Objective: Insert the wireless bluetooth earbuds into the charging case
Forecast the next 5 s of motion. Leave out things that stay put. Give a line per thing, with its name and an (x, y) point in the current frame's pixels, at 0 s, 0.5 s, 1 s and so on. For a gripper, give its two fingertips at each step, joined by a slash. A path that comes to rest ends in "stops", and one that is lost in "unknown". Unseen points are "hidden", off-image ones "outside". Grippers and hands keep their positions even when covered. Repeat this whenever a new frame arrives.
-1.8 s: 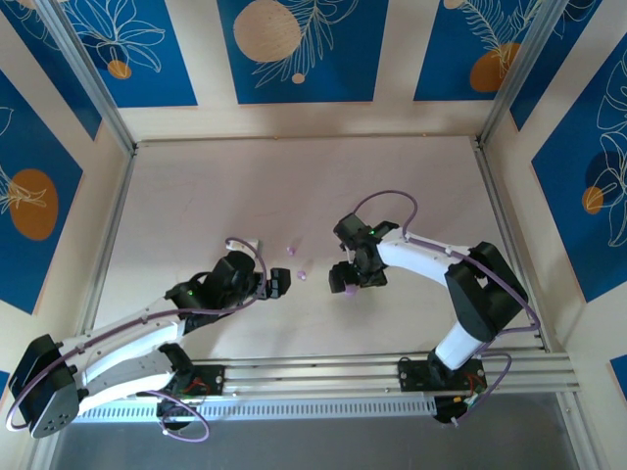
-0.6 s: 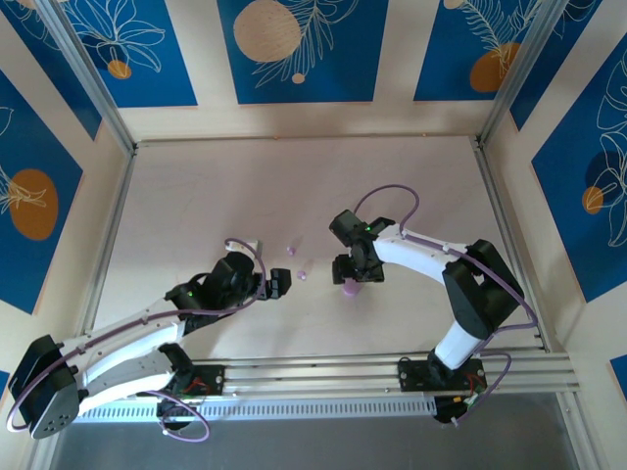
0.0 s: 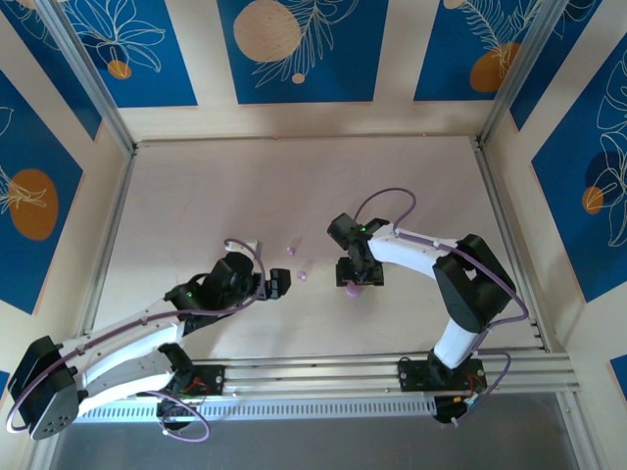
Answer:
purple charging case: (354, 288) (356, 288) (358, 288) (359, 288) (350, 278) (343, 269) stops
robot's left gripper: (253, 271)/(285, 273) (253, 271)/(285, 273) (254, 272)/(286, 273) (257, 272)/(288, 273) (294, 274)/(304, 273) (313, 271)/(321, 269) (320, 270)/(329, 267) (324, 268)/(332, 265) (325, 268)/(333, 265) (321, 271)/(330, 267) (313, 273)/(323, 270)
robot's right gripper: (347, 283)/(370, 282) (348, 282)/(367, 281) (349, 284)/(367, 283) (352, 283)/(364, 283) (345, 269)/(355, 271) (339, 261)/(347, 265) (338, 259)/(345, 264) (337, 261)/(344, 265) (337, 260)/(344, 265) (341, 256)/(347, 262) (342, 260)/(348, 266)

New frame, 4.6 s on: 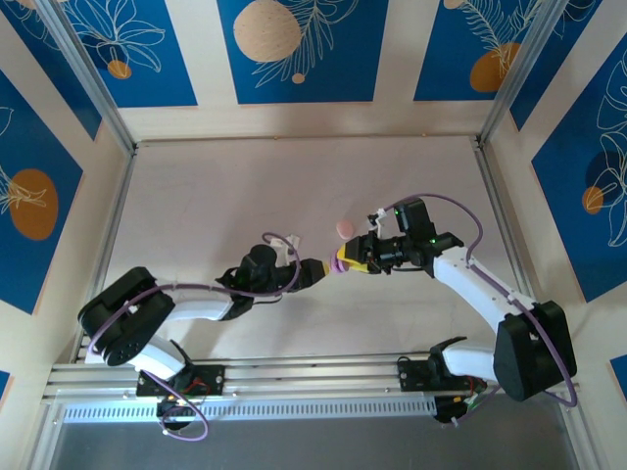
purple charging case: (339, 263) (341, 267) (342, 269) (340, 272) (338, 278) (337, 285) (335, 290) stops
robot's left gripper: (320, 273)/(328, 270) (313, 273)/(324, 269) (321, 272)/(331, 269) (320, 274)/(331, 271) (321, 275)/(329, 273) (326, 275)/(326, 275) (334, 278)/(334, 278) (335, 286)/(335, 286) (337, 288)/(337, 288) (340, 291)/(340, 291) (342, 292)/(342, 292)
robot's right gripper: (340, 256)/(346, 262) (342, 260)/(348, 266) (341, 262)/(347, 267) (340, 264)/(346, 269) (339, 269)/(345, 274) (339, 277)/(345, 282) (337, 278)/(342, 283) (337, 284)/(342, 290) (335, 283)/(346, 293) (337, 278)/(351, 292) (346, 276)/(362, 290)

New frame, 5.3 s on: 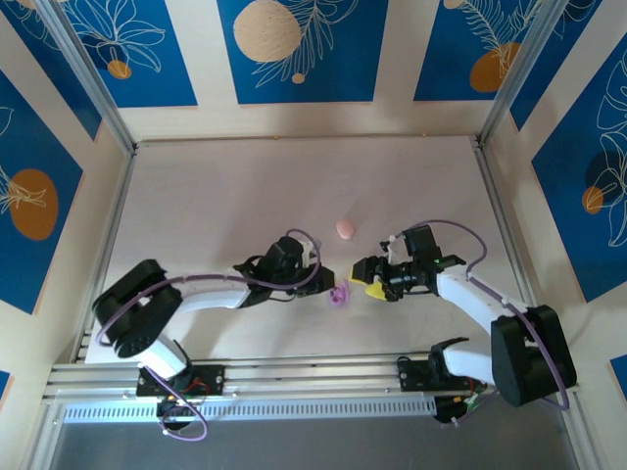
robot's left gripper: (334, 282)/(336, 282) (297, 264)/(308, 262) (286, 268)/(297, 266) (282, 271)/(293, 269) (282, 273)/(292, 271) (281, 272)/(292, 270) (270, 274)/(297, 270) (264, 258)/(296, 255) (280, 256)/(297, 254) (292, 261)/(301, 260) (301, 272)/(314, 265)
robot's right gripper: (350, 278)/(366, 289) (356, 300)/(368, 305) (355, 312)/(356, 312) (349, 310)/(349, 310) (348, 308)/(348, 308) (351, 302)/(351, 302) (362, 298)/(363, 299) (356, 275)/(377, 284) (355, 275)/(382, 286) (358, 271)/(386, 283) (358, 271)/(386, 283)

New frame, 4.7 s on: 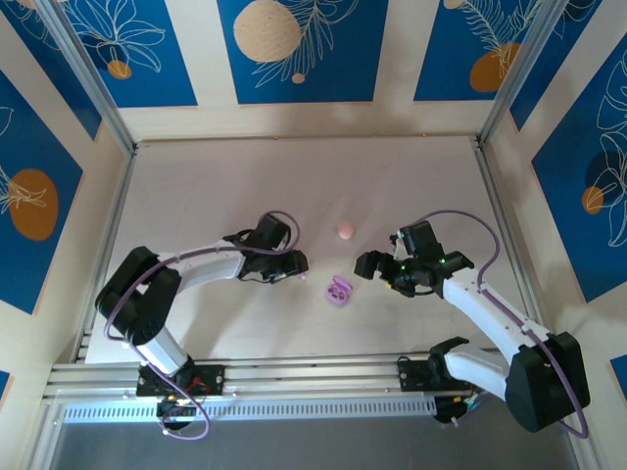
robot's left gripper: (291, 274)/(305, 269) (304, 270)/(317, 263) (301, 274)/(315, 266) (308, 272)/(322, 267) (300, 270)/(317, 268) (298, 277)/(318, 276) (296, 280)/(316, 280) (294, 282)/(314, 282) (288, 285)/(308, 285) (281, 280)/(299, 281) (281, 274)/(294, 275)
robot's right gripper: (358, 271)/(386, 283) (359, 271)/(387, 283) (359, 271)/(387, 283) (359, 272)/(387, 285) (361, 274)/(388, 286) (361, 274)/(388, 287) (361, 274)/(387, 287) (361, 274)/(387, 287) (360, 274)/(387, 287) (359, 274)/(386, 286) (348, 276)/(366, 281)

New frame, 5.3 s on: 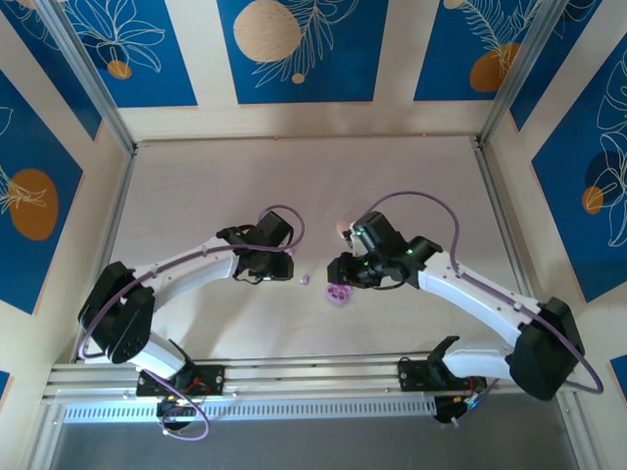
robot's left gripper: (276, 272)/(287, 272) (294, 263)/(304, 266) (308, 271)/(312, 273) (306, 276)/(310, 277) stops
robot's right gripper: (330, 277)/(340, 278) (348, 263)/(359, 266) (375, 270)/(385, 275) stops

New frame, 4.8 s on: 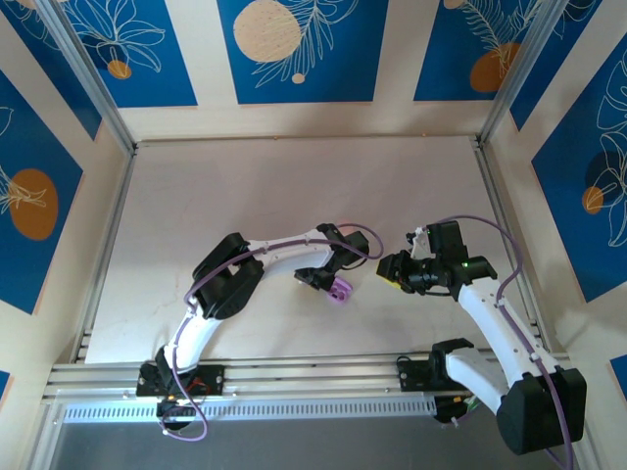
robot's left gripper: (303, 277)/(308, 281) (298, 274)/(304, 276) (307, 277)/(312, 278) (319, 279)/(324, 280) (327, 286)/(330, 289) (334, 290)/(337, 293) stops

